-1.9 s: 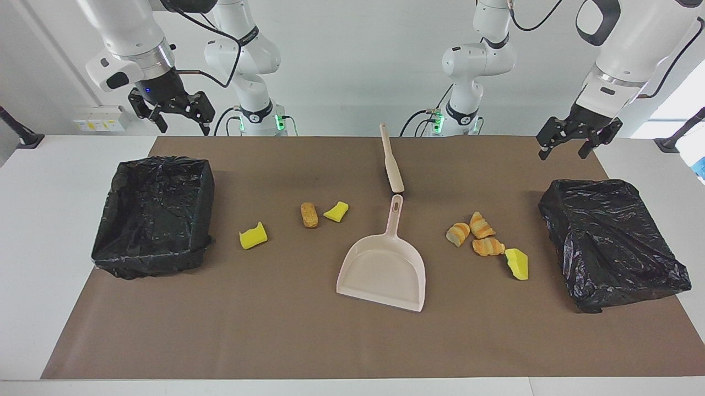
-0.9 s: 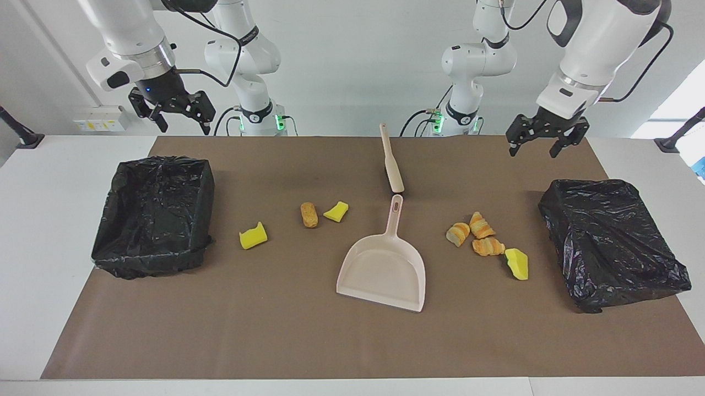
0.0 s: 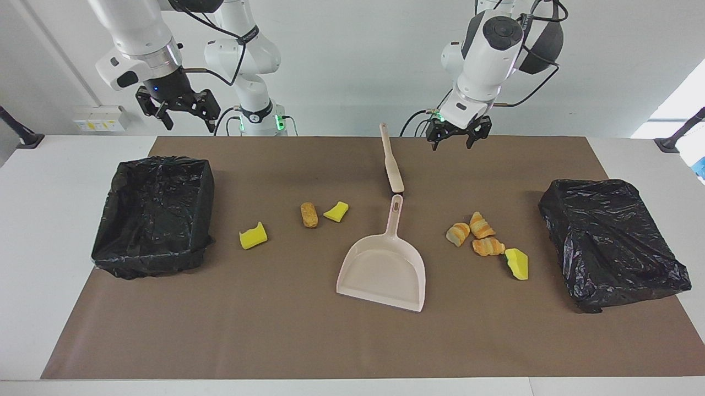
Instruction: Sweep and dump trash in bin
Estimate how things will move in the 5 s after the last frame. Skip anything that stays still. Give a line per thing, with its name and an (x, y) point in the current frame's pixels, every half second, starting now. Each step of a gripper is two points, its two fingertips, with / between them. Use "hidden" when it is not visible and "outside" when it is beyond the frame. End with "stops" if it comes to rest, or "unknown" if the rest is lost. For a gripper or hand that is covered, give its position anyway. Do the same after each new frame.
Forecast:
beige hand brush: (391, 164) (391, 164) (391, 164) (391, 164) (392, 164) (403, 169) (447, 181) (509, 213) (561, 253) (537, 252) (514, 235)
yellow sponge piece: (517, 263) (517, 263) (517, 263) (517, 263) (517, 263) (517, 263) (517, 263) (517, 263) (517, 263) (513, 259) (498, 244)
robot's left gripper: (436, 148)/(468, 147) (395, 151)/(424, 148) (375, 150)/(401, 146) (374, 148)/(398, 145) (377, 148)/(395, 145) (392, 148)/(399, 148) (438, 151)/(447, 151) (517, 177)/(526, 178) (556, 222)/(566, 222) (537, 222)/(546, 223) (513, 198)/(522, 200)
robot's right gripper: (173, 128)/(211, 130) (191, 143)/(229, 144) (232, 177)/(268, 174) (245, 185)/(280, 183) (245, 185)/(280, 183) (245, 186)/(280, 183) (262, 193)/(297, 192) (328, 200)/(360, 204) (371, 205)/(400, 213) (375, 211)/(401, 218) (380, 214)/(396, 218)

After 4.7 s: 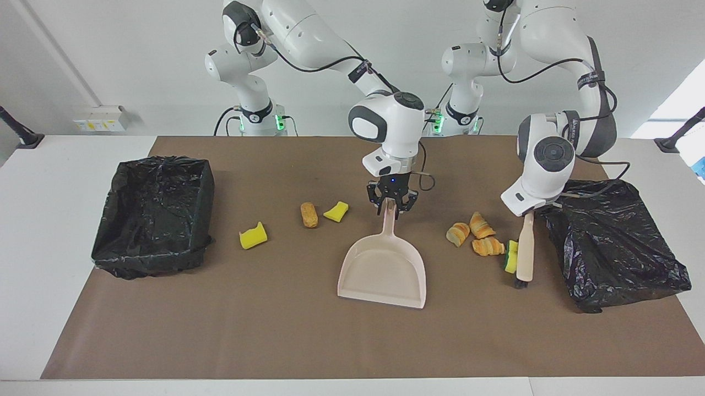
beige dustpan: (382, 265) (378, 266) (389, 269) (398, 259) (391, 245) (390, 224) (393, 219) (397, 217) stops
beige hand brush: (525, 248) (507, 228) (529, 222) (526, 221) (523, 223) (520, 223) (499, 225) (472, 225) (442, 215) (463, 204) (479, 200)
small croissant: (457, 233) (453, 231) (453, 231) (453, 231) (453, 231) (453, 231) (447, 230) (437, 228) (414, 213) (411, 207) (411, 207)
small croissant: (480, 225) (471, 221) (469, 220) (469, 220) (469, 220) (469, 220) (463, 220) (453, 219) (444, 210) stops
small croissant: (488, 246) (476, 244) (474, 243) (474, 243) (474, 243) (474, 243) (464, 243) (447, 243) (415, 235) (409, 235) (409, 235)
yellow sponge piece: (511, 256) (489, 235) (496, 239) (498, 241) (498, 241) (498, 241) (483, 241) (461, 238) (426, 225) (415, 218) (415, 218)
robot's left gripper: (526, 216)/(536, 217) (504, 191)/(513, 192) (521, 194)/(530, 193) (508, 199)/(515, 198) (508, 199)/(517, 198) (507, 199)/(514, 198) (490, 201)/(498, 201) (448, 194)/(456, 194) (427, 179)/(435, 179) (463, 178)/(470, 178) (460, 166)/(467, 166)
robot's right gripper: (379, 213)/(397, 218) (382, 216)/(394, 218) (374, 220)/(385, 220) (369, 213)/(377, 208) (343, 222)/(348, 215) (346, 217)/(346, 209) (348, 216)/(347, 207) (355, 216)/(355, 208) stops

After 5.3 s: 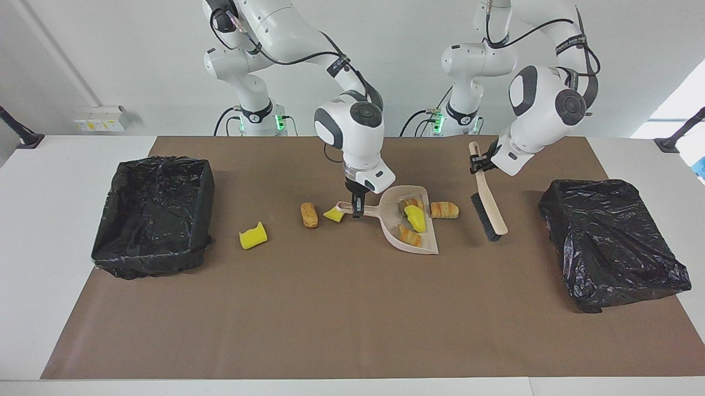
beige dustpan: (402, 218) (402, 218) (402, 218) (392, 215) (361, 210) (300, 204) (236, 196) (175, 189) (121, 183) (104, 179) (115, 179)
beige hand brush: (487, 197) (444, 189) (446, 191) (480, 195) (487, 195) (443, 189) (401, 183) (385, 182) stops
small croissant: (411, 207) (400, 209) (392, 210) (383, 207) (353, 201) (293, 195) (231, 187) (172, 180) (148, 181) (168, 187) (171, 186)
small croissant: (444, 210) (425, 206) (412, 204) (403, 202) (374, 195) (318, 187) (258, 180) (200, 175) (174, 181) (191, 192) (191, 192)
small croissant: (409, 235) (409, 235) (409, 235) (399, 233) (369, 230) (309, 226) (245, 219) (185, 213) (159, 218) (178, 229) (181, 229)
yellow sponge piece: (415, 218) (414, 218) (413, 220) (404, 218) (374, 214) (315, 207) (252, 199) (192, 193) (166, 199) (186, 210) (188, 210)
robot's left gripper: (440, 167)/(447, 166) (418, 166)/(425, 166) (431, 170)/(438, 170) (472, 169)/(480, 169) (477, 169)/(485, 169) (430, 161)/(438, 161) (384, 161)/(391, 160) (376, 160)/(383, 159) (375, 162)/(382, 162) (371, 166)/(394, 164) (409, 180)/(436, 177)
robot's right gripper: (356, 217)/(356, 208) (357, 216)/(357, 208) (357, 216)/(357, 208) (350, 214)/(351, 206) (311, 203)/(312, 194) (236, 198)/(238, 188) (158, 191)/(162, 181) (90, 176)/(94, 165) (49, 170)/(54, 160) (36, 151)/(41, 141) (45, 149)/(52, 139)

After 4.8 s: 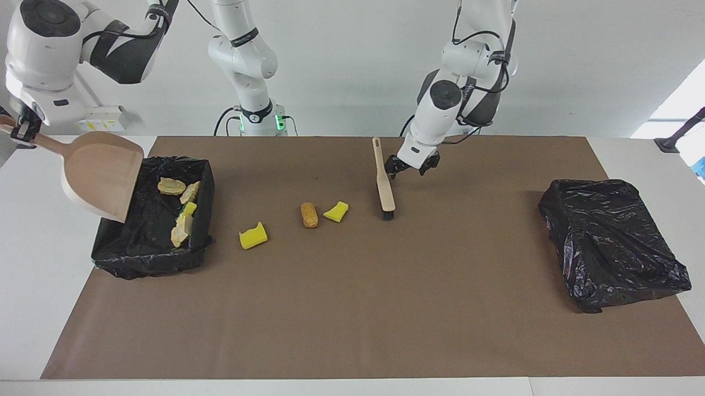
beige dustpan: (96, 173) (157, 193) (188, 199) (241, 228) (297, 279) (343, 277) (362, 282) (372, 285) stops
robot's left gripper: (390, 177)/(417, 174) (458, 175)/(488, 173) (507, 165)/(540, 165) (518, 135)/(554, 135) (526, 130)/(562, 129) (526, 130)/(562, 129) stops
robot's right gripper: (26, 144)/(32, 133) (89, 159)/(97, 150) (174, 171)/(184, 163) (229, 208)/(241, 203) (292, 224)/(304, 222) (351, 227)/(362, 227) (363, 234)/(386, 234) (369, 195)/(401, 196) (369, 167)/(397, 166) (365, 158)/(388, 157) (371, 160)/(379, 160)

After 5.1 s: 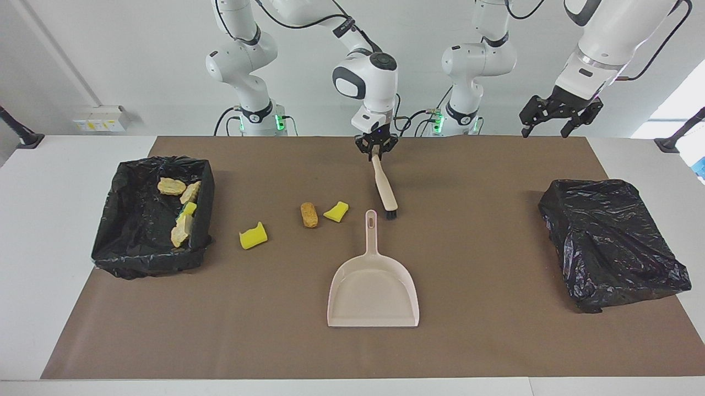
beige hand brush: (383, 183) (374, 172) (324, 177) (263, 207) (231, 218) (246, 217) (277, 210) (292, 203) (294, 200) (289, 202) (285, 204)
yellow sponge piece: (253, 235) (253, 235) (253, 235) (253, 235) (255, 235) (267, 231) (299, 223) (314, 218) stops
yellow-green sponge piece: (336, 211) (336, 211) (336, 211) (336, 211) (336, 211) (336, 211) (338, 211) (348, 208) stops
brown bread roll: (310, 215) (310, 215) (310, 215) (310, 215) (310, 215) (310, 215) (313, 213) (326, 206) stops
robot's left gripper: (527, 135)/(563, 135) (506, 154)/(544, 156) (457, 188)/(493, 192) (388, 220)/(422, 227) (364, 233)/(396, 240) (352, 231)/(382, 237) (372, 222)/(382, 223) (384, 221)/(388, 222) (378, 219)/(401, 223) (379, 226)/(410, 232) (387, 230)/(400, 233)
robot's right gripper: (372, 160)/(379, 160) (367, 147)/(374, 147) (317, 148)/(326, 148) (257, 175)/(266, 175) (221, 189)/(230, 188) (238, 191)/(246, 190) (269, 183)/(277, 181) (284, 178)/(292, 175) (280, 174)/(288, 172) (276, 176)/(284, 173) (274, 177)/(282, 174)

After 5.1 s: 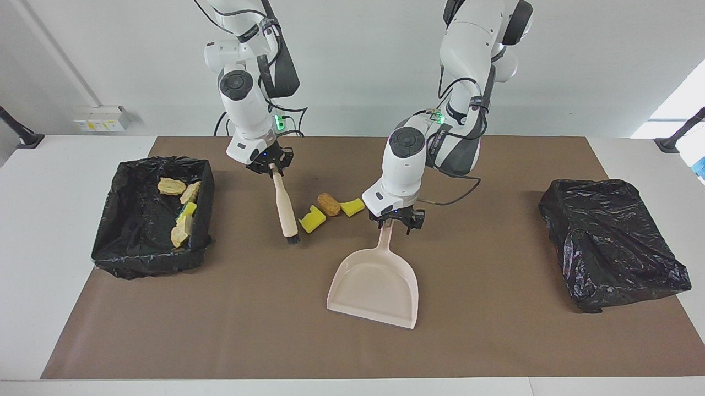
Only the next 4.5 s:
beige dustpan: (373, 282) (401, 276) (439, 249) (433, 225) (421, 211) (415, 204) stops
beige hand brush: (284, 205) (284, 205) (281, 198) (283, 188) (298, 187) (319, 185) (353, 184) (380, 184) (368, 181) (362, 197)
yellow sponge piece: (313, 219) (313, 219) (313, 219) (313, 219) (318, 220) (331, 220) (361, 222) (386, 227) stops
yellow-green sponge piece: (352, 207) (352, 207) (352, 207) (352, 207) (352, 207) (361, 206) (390, 200) (416, 192) stops
brown bread roll: (329, 204) (329, 204) (329, 204) (329, 204) (330, 204) (339, 204) (372, 205) (409, 214) (415, 219) (414, 219)
robot's left gripper: (389, 230)/(399, 233) (422, 225)/(432, 230) (479, 205)/(487, 212) (477, 191)/(484, 199) (463, 178)/(469, 185) stops
robot's right gripper: (274, 177)/(282, 174) (274, 177)/(282, 175) (272, 171)/(280, 169) (274, 163)/(282, 162) (290, 163)/(298, 162) (315, 161)/(322, 161) (350, 158)/(357, 158) (378, 160)/(386, 159) (346, 158)/(354, 158) (336, 180)/(343, 178)

